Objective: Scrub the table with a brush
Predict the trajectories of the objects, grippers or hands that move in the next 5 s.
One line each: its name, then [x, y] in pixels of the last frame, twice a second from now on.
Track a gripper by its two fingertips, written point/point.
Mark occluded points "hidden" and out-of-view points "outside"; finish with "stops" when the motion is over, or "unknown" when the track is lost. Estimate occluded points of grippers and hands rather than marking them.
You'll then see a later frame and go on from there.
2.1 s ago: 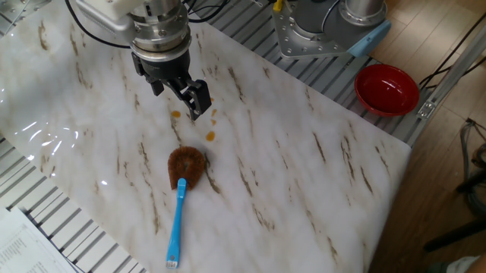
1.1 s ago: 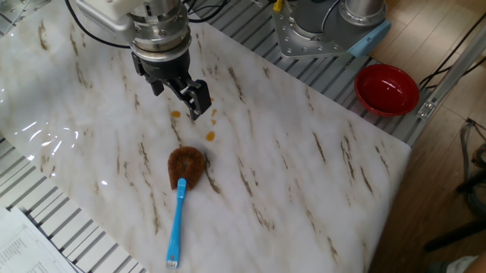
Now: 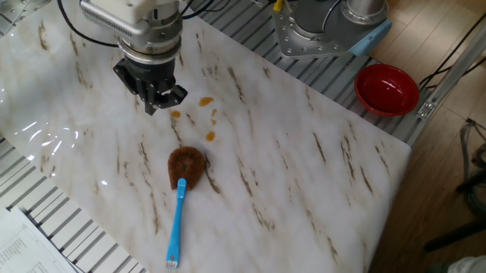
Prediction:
gripper: [152, 109]/[151, 109] [156, 115]/[153, 114] [172, 136]/[169, 135] [186, 161]/[183, 160] [195, 180]/[190, 177] [213, 177]/[197, 171] [215, 182]/[193, 177] [206, 202]/[185, 199] [204, 201]/[183, 197] [197, 216]/[176, 212] [189, 227]/[168, 224]

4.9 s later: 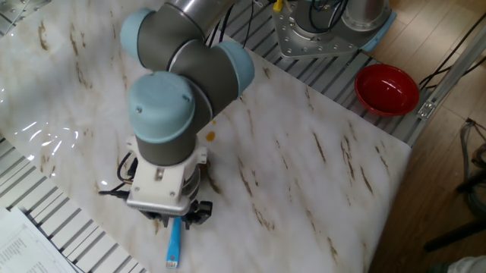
brown brush with blue handle: [182, 194] [182, 194] [182, 194] [178, 184] [174, 168] [178, 155] [188, 152] [185, 140] [193, 144] [198, 151] [199, 151]
gripper: [191, 225]/[170, 222] [188, 228]/[168, 225] [178, 227]/[178, 227] [173, 219]/[172, 219] [166, 202]/[166, 202] [171, 186]/[170, 186] [177, 180]/[176, 180] [171, 168]/[171, 168] [177, 166]/[177, 166] [182, 175]/[182, 174] [183, 174]/[183, 173]

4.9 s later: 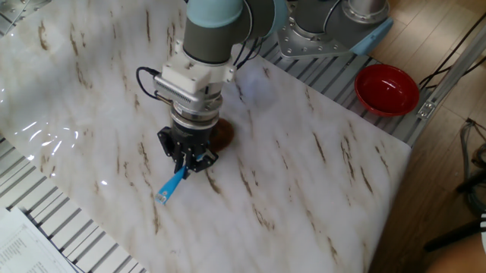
brown brush with blue handle: [200, 152] [198, 149] [199, 143] [205, 141] [210, 138] [201, 126] [201, 127] [205, 142] [208, 157] [202, 159] [198, 154]
gripper: [183, 174]/[183, 174] [182, 171]/[182, 171] [179, 166]/[179, 165] [187, 164]/[186, 163] [193, 161]/[193, 161] [187, 149]/[187, 149] [185, 146]/[185, 146] [188, 159]/[187, 158] [190, 177]/[190, 177] [186, 184]/[186, 183] [180, 178]/[180, 178]

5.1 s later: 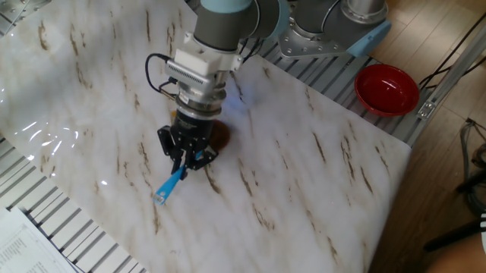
brown brush with blue handle: [197, 152] [194, 148] [191, 143] [203, 146] [219, 150] [212, 142] [206, 133] [211, 128] [212, 131] [200, 129] [197, 124]
gripper: [180, 175]/[179, 175] [180, 171]/[179, 171] [175, 166]/[174, 165] [187, 167]/[187, 167] [201, 172]/[201, 172] [186, 168]/[186, 168] [185, 158]/[185, 158] [194, 151]/[194, 150] [197, 153]/[197, 153] [183, 151]/[183, 150] [181, 145]/[181, 145]

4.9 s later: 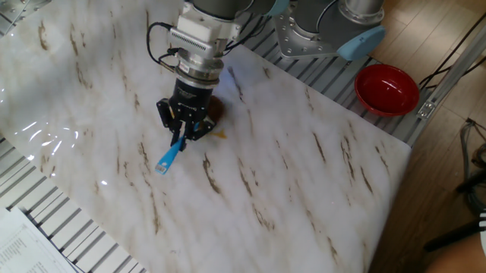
brown brush with blue handle: [195, 127] [204, 112] [210, 107] [216, 100] [210, 105] [207, 108] [205, 112] [203, 114] [201, 114] stops
gripper: [179, 147]/[179, 147] [190, 136]/[189, 136] [195, 131]/[194, 131] [200, 125]/[200, 125] [193, 130]/[193, 130] [193, 133]/[193, 133] [191, 135]/[191, 134] [192, 136]/[191, 136] [190, 137]/[190, 136] [188, 135]/[188, 135] [185, 132]/[185, 132]

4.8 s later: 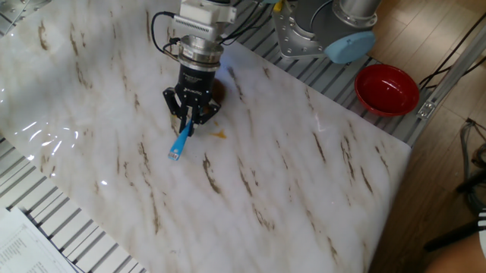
brown brush with blue handle: [198, 111] [204, 111] [210, 112] [210, 108] [201, 99] [194, 103] [199, 108] [208, 111] [215, 120] [219, 133] [219, 133]
gripper: [187, 133]/[186, 133] [185, 131]/[185, 130] [196, 136]/[196, 136] [199, 129]/[198, 129] [190, 121]/[190, 121] [182, 127]/[182, 127] [188, 133]/[187, 133] [195, 134]/[195, 133] [201, 140]/[200, 140] [202, 154]/[202, 154] [200, 159]/[200, 159]

